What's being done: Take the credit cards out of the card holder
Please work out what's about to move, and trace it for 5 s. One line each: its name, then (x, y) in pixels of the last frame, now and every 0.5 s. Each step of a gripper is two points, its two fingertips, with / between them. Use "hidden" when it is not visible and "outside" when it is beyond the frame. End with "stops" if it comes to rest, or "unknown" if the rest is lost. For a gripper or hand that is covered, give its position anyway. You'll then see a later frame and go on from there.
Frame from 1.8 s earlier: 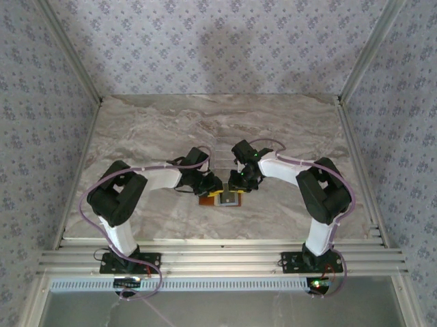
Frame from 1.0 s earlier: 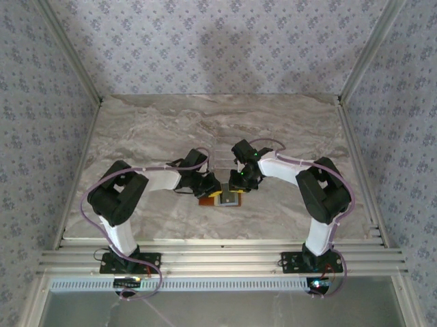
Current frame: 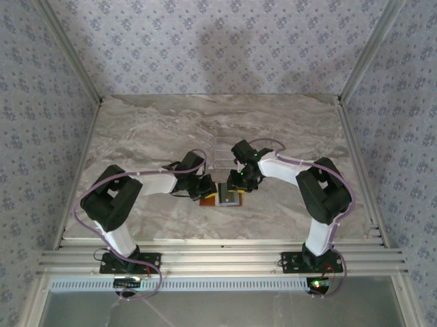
black credit card: (227, 193) (230, 193) (229, 193) (229, 193) (228, 193) (228, 193) (228, 193) (228, 193) (226, 193) (218, 191) (213, 179)
robot's left gripper: (214, 193)/(216, 192) (214, 193)/(215, 192) (214, 192)/(216, 191) (218, 190)/(221, 188) (219, 191)/(222, 189) (220, 190)/(222, 188) (221, 190)/(222, 189) (221, 190)/(222, 189) (220, 191)/(221, 190) (212, 187)/(213, 187) (208, 177)/(209, 177)

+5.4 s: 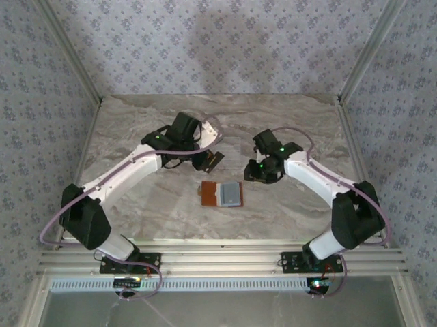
black credit card: (214, 162) (223, 153) (228, 151) (226, 158) (229, 162) (229, 163) (229, 163) (229, 163) hidden hidden hidden
robot's left gripper: (212, 158)/(213, 158) (224, 150)/(224, 150) (230, 149)/(230, 149) (228, 156)/(228, 156) (232, 161)/(231, 162) (233, 148)/(233, 156) (232, 136)/(238, 143) (214, 150)/(223, 150) (217, 181)/(227, 180) (225, 190)/(235, 189) (226, 192)/(237, 191)
robot's right gripper: (248, 179)/(255, 180) (268, 171)/(275, 173) (272, 175)/(279, 178) (272, 178)/(280, 181) (272, 178)/(280, 181) (272, 178)/(280, 180) (259, 181)/(267, 183) (248, 185)/(256, 186) (252, 183)/(259, 185) (259, 181)/(266, 183) (258, 183)/(266, 185)

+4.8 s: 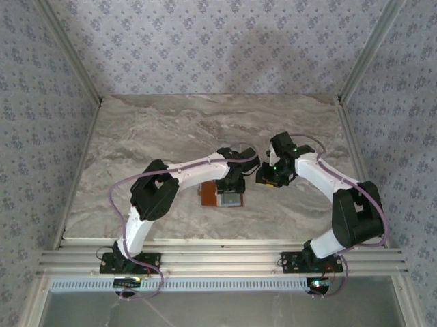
robot's left gripper: (225, 192)/(235, 192) (227, 192)/(236, 192) (231, 193)/(234, 193) (227, 192)/(230, 192) (218, 189)/(224, 190) (199, 192)/(205, 192) (189, 197)/(194, 196) (190, 202)/(195, 201) (191, 202)/(195, 201) (191, 201)/(194, 201) (184, 187)/(187, 185)
robot's right gripper: (258, 182)/(265, 184) (259, 184)/(266, 186) (259, 184)/(266, 186) (250, 186)/(256, 188) (239, 188)/(247, 190) (234, 188)/(242, 189) (225, 189)/(233, 190) (221, 192)/(230, 192) (213, 191)/(222, 193) (204, 190)/(212, 192) (199, 187)/(206, 189)

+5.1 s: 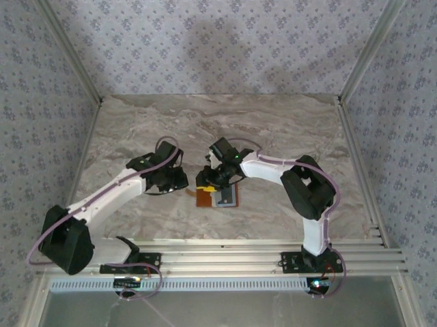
robot's left gripper: (181, 185)/(185, 184) (177, 191)/(181, 189) (185, 202)/(188, 201) (186, 202)/(189, 202) (187, 203)/(190, 202) (187, 203)/(190, 202) (190, 202)/(193, 201) (205, 187)/(209, 186) (228, 190)/(228, 190) stops
robot's right gripper: (197, 187)/(204, 189) (208, 180)/(216, 181) (226, 188)/(235, 189) (224, 190)/(233, 191) (219, 192)/(229, 193) (211, 190)/(220, 191) (208, 188)/(217, 190) (232, 185)/(239, 188) (235, 190)/(237, 191) (236, 193)/(238, 193) (233, 191)/(234, 192)

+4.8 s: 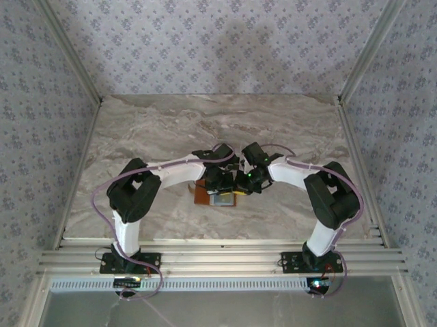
robot's left gripper: (227, 193)/(227, 193) (225, 193)/(225, 193) (207, 193)/(207, 193) (192, 184)/(193, 184) (211, 181)/(212, 181) (232, 193)/(232, 193) (230, 194)/(230, 194) (227, 193)/(227, 193) (227, 193)/(227, 193) (218, 192)/(218, 192) (203, 189)/(204, 189)

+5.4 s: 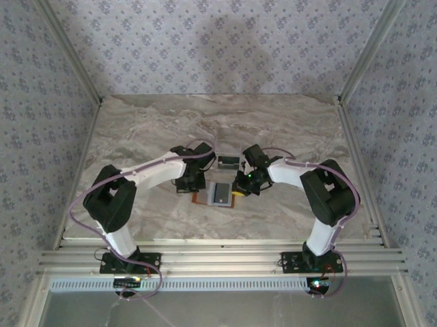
robot's left gripper: (192, 190)/(192, 190) (196, 183)/(198, 183) (212, 185)/(215, 184) (214, 190)/(217, 190) (215, 192)/(218, 192) (212, 194)/(217, 193) (213, 190)/(218, 189) (215, 192)/(221, 192) (211, 193)/(217, 193) (211, 191)/(218, 191) (215, 191)/(221, 190)

